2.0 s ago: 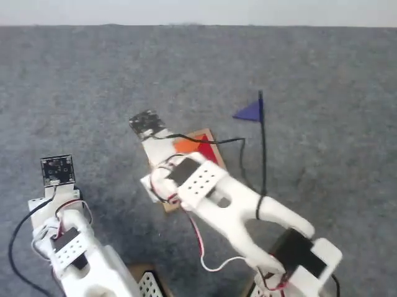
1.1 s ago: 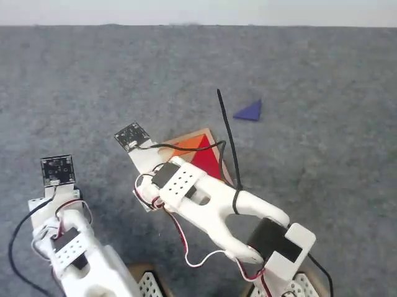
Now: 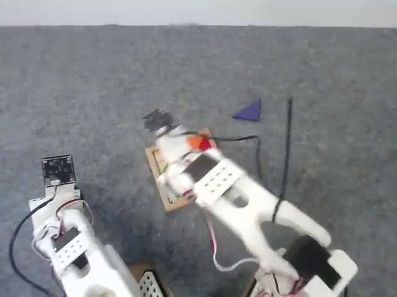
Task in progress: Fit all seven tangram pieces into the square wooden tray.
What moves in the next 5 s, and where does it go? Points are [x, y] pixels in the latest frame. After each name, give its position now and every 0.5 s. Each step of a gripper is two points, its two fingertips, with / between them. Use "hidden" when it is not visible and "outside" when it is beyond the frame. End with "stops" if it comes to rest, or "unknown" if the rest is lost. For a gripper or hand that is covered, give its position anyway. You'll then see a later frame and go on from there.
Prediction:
purple triangle: [251, 112] [251, 112] [251, 112] [251, 112] hidden hidden [250, 112] [248, 117] [246, 131] [243, 143] [242, 143]
right gripper: [178, 186]/[194, 178] [219, 159]/[235, 154] [225, 160]/[241, 156] [240, 155]/[256, 152] [247, 129]/[264, 127] [245, 114]/[262, 118] [243, 106]/[258, 115] [242, 113]/[256, 119] [239, 127]/[254, 129] [243, 126]/[256, 121] [246, 137]/[254, 126]

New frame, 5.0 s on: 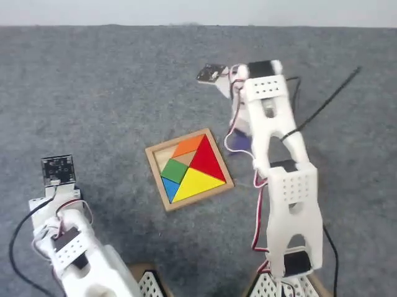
purple triangle: [242, 143] [242, 143] [242, 143] [242, 143] hidden [242, 143] [242, 143] [239, 140] [239, 140] hidden [234, 132]
left gripper: [72, 196]/[81, 194] [74, 196]/[82, 194] [105, 178]/[117, 181] [202, 168]/[221, 177] [224, 152]/[246, 163] [234, 144]/[257, 153] [232, 142]/[251, 150] [232, 139]/[249, 145] [232, 139]/[248, 142] [232, 132]/[244, 134] [230, 128]/[245, 130]
right gripper: [246, 137]/[254, 126] [231, 139]/[248, 137] [269, 139]/[286, 139] [297, 192]/[312, 194] [296, 198]/[311, 200] [295, 201]/[310, 203] stops

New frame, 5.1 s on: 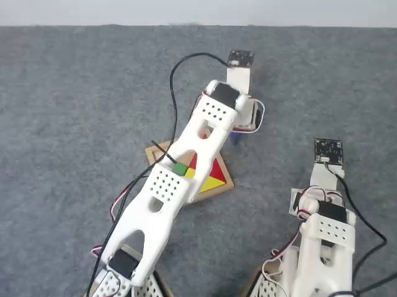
purple triangle: [234, 132] [234, 132] [234, 132] [234, 133] [234, 134] [233, 133] [229, 131] [225, 128] hidden hidden hidden
left gripper: [230, 128]/[246, 130] [226, 135]/[246, 139] [225, 128]/[243, 130] [227, 131]/[247, 133] [226, 134]/[241, 136] [226, 133]/[240, 136] [222, 129]/[236, 134] [217, 127]/[234, 130] stops

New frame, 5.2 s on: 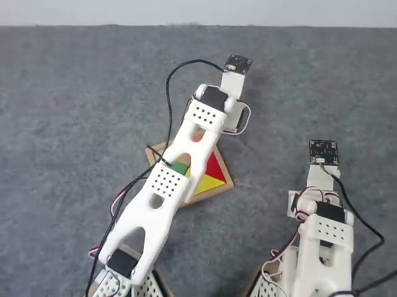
purple triangle: hidden hidden hidden [226, 119] [226, 132] [224, 138] [224, 140] stops
left gripper: [219, 125]/[234, 131] [219, 122]/[235, 128] [220, 120]/[235, 125] [220, 117]/[235, 122] [218, 127]/[235, 133] [217, 131]/[235, 139] [215, 135]/[233, 145] [214, 139]/[231, 150] [215, 137]/[232, 147] [215, 135]/[232, 145] [215, 137]/[231, 148]

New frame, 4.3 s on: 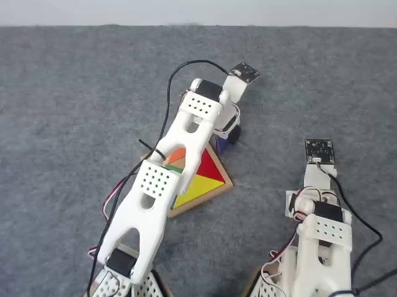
purple triangle: [223, 142] [223, 142] [226, 143] [231, 147] [236, 151] [253, 164] [262, 170] stops
left gripper: [215, 134]/[233, 144] [215, 136]/[232, 147] [218, 138]/[233, 148] [224, 140]/[237, 150] [230, 144]/[243, 152] [248, 157]/[259, 165] [257, 162]/[267, 171] [246, 153]/[258, 162] [201, 123]/[212, 128] [135, 142]/[146, 141] [95, 153]/[105, 149]
right gripper: [291, 203]/[306, 204] [291, 203]/[306, 204] [291, 203]/[306, 204] [291, 203]/[306, 204] [291, 203]/[306, 204] [291, 203]/[306, 204] [300, 203]/[314, 206] [308, 205]/[323, 209] [297, 198]/[312, 203] [267, 170]/[283, 181] [252, 156]/[268, 170]

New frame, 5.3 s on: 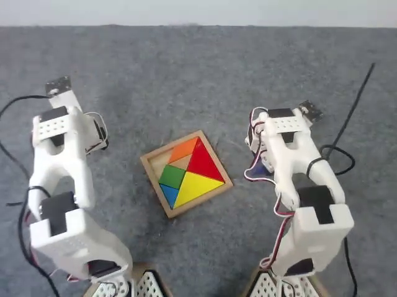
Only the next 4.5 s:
purple triangle: [262, 169] [262, 163] hidden [178, 157] [172, 161] [166, 166] [166, 167] [162, 166] [158, 163] [158, 163]
left gripper: [95, 152]/[105, 148] [95, 152]/[105, 148] [81, 155]/[90, 151] [72, 157]/[81, 153] [72, 157]/[81, 153] [72, 157]/[81, 153] [73, 156]/[82, 153] [74, 155]/[84, 152] [76, 155]/[85, 151] [78, 153]/[87, 150]
right gripper: [257, 160]/[272, 173] [257, 157]/[269, 168] [232, 145]/[246, 148] [194, 147]/[208, 144] [164, 160]/[179, 157] [158, 163]/[173, 162] [158, 163]/[173, 162] [152, 160]/[170, 159] [146, 150]/[168, 149] [151, 142]/[172, 141]

